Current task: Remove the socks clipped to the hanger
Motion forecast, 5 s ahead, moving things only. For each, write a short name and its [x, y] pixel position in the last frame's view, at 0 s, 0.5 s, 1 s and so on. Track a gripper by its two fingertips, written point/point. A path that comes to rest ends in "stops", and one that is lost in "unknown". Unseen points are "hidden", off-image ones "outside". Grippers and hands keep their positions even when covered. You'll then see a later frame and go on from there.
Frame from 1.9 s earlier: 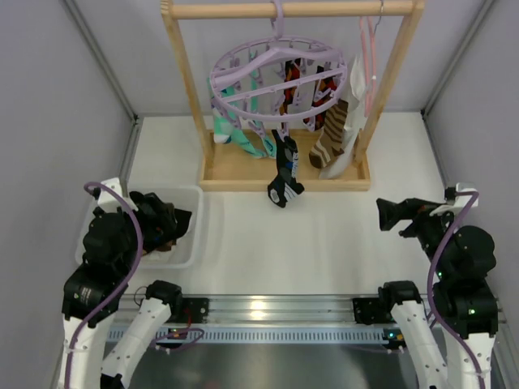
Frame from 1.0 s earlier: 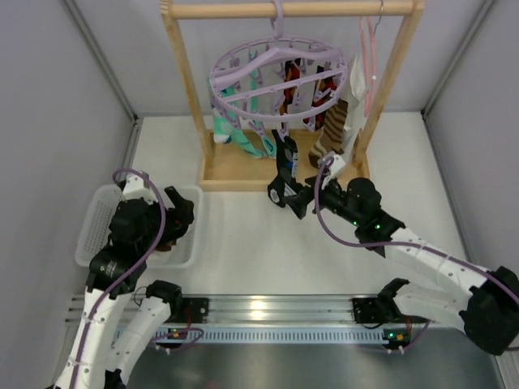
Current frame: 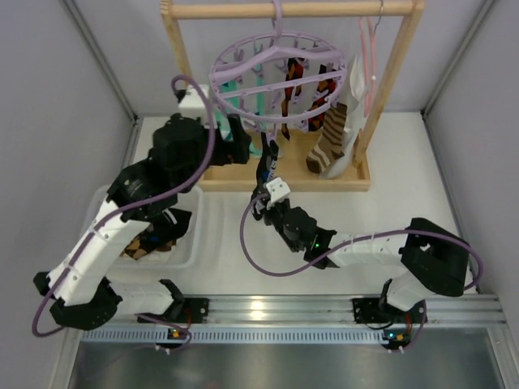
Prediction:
black sock with blue markings: [265, 173] [260, 178] [259, 179] [259, 186] [254, 215] [216, 218] [178, 221] [151, 225] [152, 228] stops
red and black argyle sock: [321, 99] [322, 111] [329, 106] [326, 110] [328, 112] [323, 110] [319, 109] [315, 110] stops
red and black argyle sock: [289, 96] [301, 102] [304, 103] [302, 100] [302, 101] [295, 102] [289, 104] [284, 105] stops
robot's left gripper: [214, 136]/[249, 138] [241, 126]/[274, 132] [243, 124]/[265, 127] [248, 124]/[256, 125] [247, 123]/[262, 125] [187, 142]/[226, 140] [119, 150]/[157, 138] [89, 165]/[125, 150] [131, 184]/[168, 177] [154, 202]/[187, 200] [161, 203]/[194, 202]
robot's right gripper: [259, 193]/[260, 193] [252, 190]/[253, 190] [250, 193]/[251, 192] [253, 196]/[254, 196] [276, 217]/[277, 217] [260, 203]/[261, 203] [169, 182]/[170, 181] [175, 206]/[194, 186] [279, 185]/[304, 174] [321, 155]/[344, 151] [329, 136]/[351, 133]

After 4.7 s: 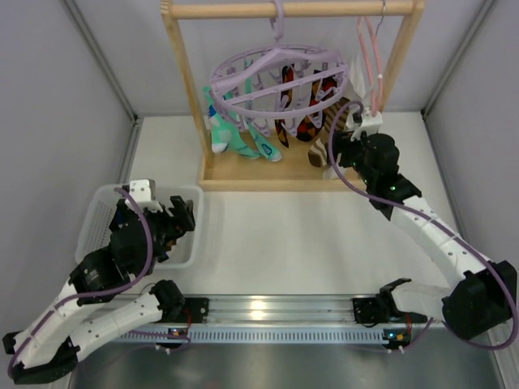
brown striped sock: [329, 135] [329, 132] [328, 132] [326, 134] [308, 146] [288, 163] [270, 176] [264, 181] [258, 187] [259, 196] [273, 212]
red and black argyle sock: [315, 109] [314, 110] [314, 110] [315, 109] [315, 110] [320, 122] [306, 144] [307, 149] [309, 150] [308, 149] [309, 141]
red and black argyle sock: [284, 105] [284, 105] [284, 105] [284, 105] [289, 109] [331, 131] [323, 129] [321, 131] [320, 132] [322, 137] [318, 143]
mint green sock: [258, 122] [258, 122] [258, 122] [258, 122] [260, 122] [270, 121] [284, 112] [293, 113] [294, 113] [292, 115] [290, 119]
mint green sock: [227, 128] [227, 128] [227, 128] [227, 128] [228, 126] [236, 119] [251, 107] [260, 107] stops
round purple clip hanger: [279, 83] [279, 83] [279, 83] [279, 83] [272, 83] [272, 82] [268, 80] stops
robot's left gripper: [158, 203]/[191, 201] [161, 203]/[195, 202] [162, 203]/[195, 203] [163, 204]/[196, 203] [169, 190]/[202, 187] [192, 156]/[226, 154] [235, 127]/[272, 131] [255, 129]/[291, 135] [257, 128]/[286, 132] [268, 123]/[278, 124] [259, 122]/[290, 127]
robot's right gripper: [327, 143]/[349, 140] [328, 134]/[349, 130] [322, 133]/[335, 130] [317, 135]/[318, 135] [299, 151]/[299, 151] [276, 172]/[277, 171] [264, 183]/[265, 183] [257, 186]/[258, 186] [253, 189]/[253, 189] [251, 193]/[252, 193] [268, 208]/[269, 207]

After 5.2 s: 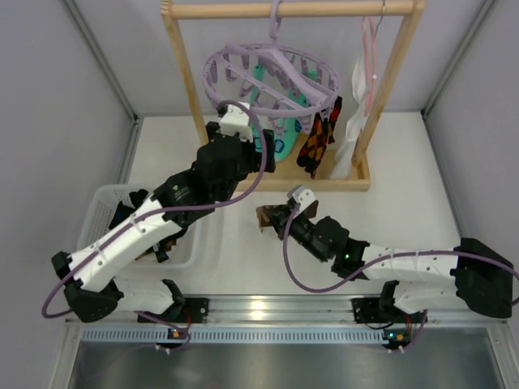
brown striped sock: [282, 213] [189, 203] [170, 230] [180, 230] [183, 227] stops
red and black argyle sock: [312, 143] [311, 136] [314, 144] [313, 139] [309, 143] [311, 142] [313, 143] [305, 152] [282, 160] [267, 166] [258, 173]
red and black argyle sock: [324, 136] [320, 139] [323, 138] [324, 139] [321, 139] [322, 138] [323, 138] [320, 136] [314, 147] [309, 155] [310, 155]
mint green sock: [290, 122] [285, 124] [285, 124] [285, 124] [285, 124] [285, 124] [285, 124] [285, 125] [296, 126] [303, 129] [307, 128]
mint green sock: [259, 114] [259, 120] [259, 120] [259, 120] [259, 120] [259, 120] [259, 120] [259, 120] [273, 111] [291, 107] [290, 106]
round purple clip hanger: [271, 82] [269, 80] [269, 80] [269, 80] [269, 80] [269, 80] [269, 80] [264, 79] [259, 77] [265, 78] [264, 76]
robot's left gripper: [238, 139]/[273, 144] [106, 161]/[142, 142] [77, 179]/[112, 159] [95, 188]/[129, 172] [103, 188]/[138, 173] [149, 181]/[185, 178] [161, 178]/[195, 177] [180, 157]/[211, 155] [245, 130]/[280, 135] [256, 124]/[291, 131] [258, 131]/[285, 136]
robot's right gripper: [263, 208]/[264, 207] [165, 199]/[166, 198] [162, 230]/[163, 230] [172, 238]/[181, 222] [209, 220]/[225, 199] [304, 176]/[328, 171] [308, 157]/[323, 154] [301, 166]/[302, 166] [268, 177]/[269, 177] [253, 177]/[254, 177] [246, 181]/[246, 181]

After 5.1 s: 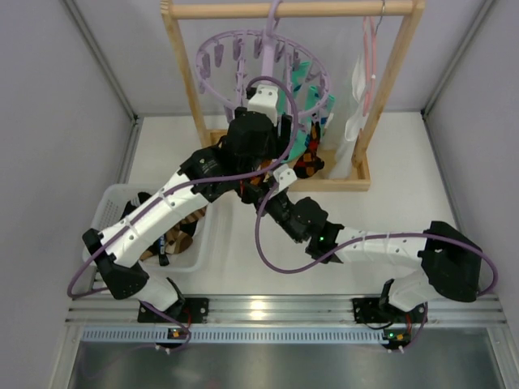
red and black argyle sock: [257, 174] [254, 179] [264, 197] [280, 207] [256, 199] [184, 205] [147, 220] [154, 227] [167, 224] stops
red and black argyle sock: [310, 155] [308, 156] [309, 156] [314, 154] [316, 150] [318, 148] [318, 148] [316, 150] [315, 150] [314, 151] [310, 152]
mint green sock: [289, 105] [293, 107] [292, 107] [287, 109] [279, 112] stops
robot's left gripper: [259, 132]/[287, 137] [272, 128]/[285, 130] [274, 127]/[282, 128] [262, 132]/[290, 138] [183, 163]/[219, 160] [75, 194]/[108, 168] [79, 205]/[113, 182] [83, 212]/[112, 188] [125, 194]/[158, 179] [170, 199]/[202, 196] [172, 199]/[204, 196]
robot's right gripper: [245, 182]/[245, 182] [241, 188]/[241, 187] [255, 202]/[255, 201] [277, 207]/[278, 206] [265, 200]/[266, 199] [161, 209]/[162, 208] [158, 237]/[160, 233] [166, 240]/[176, 218] [267, 199]/[288, 185] [315, 168]/[334, 163] [315, 151]/[317, 151]

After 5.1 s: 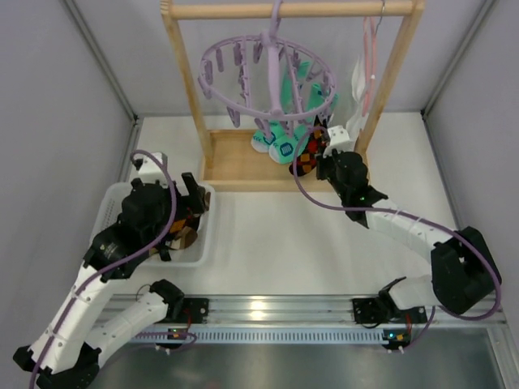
red and black argyle sock: [309, 152] [273, 164] [244, 184] [243, 185] [242, 185] [253, 207] [251, 216] [200, 208] [148, 218] [149, 227] hidden
mint green sock: [299, 131] [296, 142] [290, 155] [292, 157] [294, 158] [296, 157] [299, 155] [303, 151] stops
mint green sock: [277, 114] [294, 114] [316, 123] [320, 124] [324, 125] [325, 124] [325, 122] [323, 120] stops
robot's left gripper: [171, 192]/[203, 189] [191, 121]/[223, 118] [241, 120]/[278, 125] [240, 131]/[270, 135] [251, 129]/[273, 132] [258, 126]/[266, 127] [232, 138]/[266, 142] [116, 167]/[151, 152] [87, 183]/[121, 162] [95, 192]/[128, 172] [107, 187]/[142, 169]
robot's right gripper: [314, 154]/[315, 154] [270, 176]/[271, 176] [246, 184]/[247, 184] [243, 186]/[244, 186] [243, 188]/[244, 188] [247, 199]/[248, 199] [270, 209]/[270, 209] [197, 194]/[197, 193] [162, 232]/[163, 232] [162, 237]/[170, 223] [204, 223]/[217, 202]

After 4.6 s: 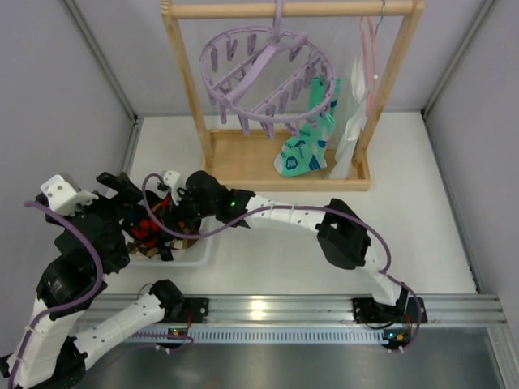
mint green sock: [304, 150] [304, 150] [304, 150] [302, 151] [300, 151] [280, 168] [256, 187] [252, 187] [252, 187] [261, 192] [282, 197]
mint green sock: [320, 120] [321, 120] [322, 121] [322, 121] [324, 121] [318, 134] [311, 152] [310, 155] [310, 156] [310, 157] [315, 152]
round purple clip hanger: [268, 75] [268, 75] [268, 75] [267, 73] [269, 75] [271, 75] [272, 75] [275, 72] [274, 72] [278, 71] [281, 71]
robot's left gripper: [91, 195]/[123, 172] [129, 183]/[164, 171] [166, 196]/[199, 194] [170, 197]/[203, 196] [161, 180]/[195, 178] [191, 128]/[226, 127] [249, 120]/[286, 126] [249, 126]/[284, 131] [256, 127]/[282, 131] [265, 126]/[272, 127] [261, 125]/[280, 127]
robot's right gripper: [163, 234]/[172, 216] [241, 219]/[258, 201] [311, 176]/[334, 170] [307, 160]/[323, 156] [306, 159]/[307, 158] [268, 178]/[269, 177] [249, 189]/[249, 188] [245, 188]/[246, 187] [245, 189]/[246, 189] [248, 192]/[248, 191] [278, 207]/[279, 207]

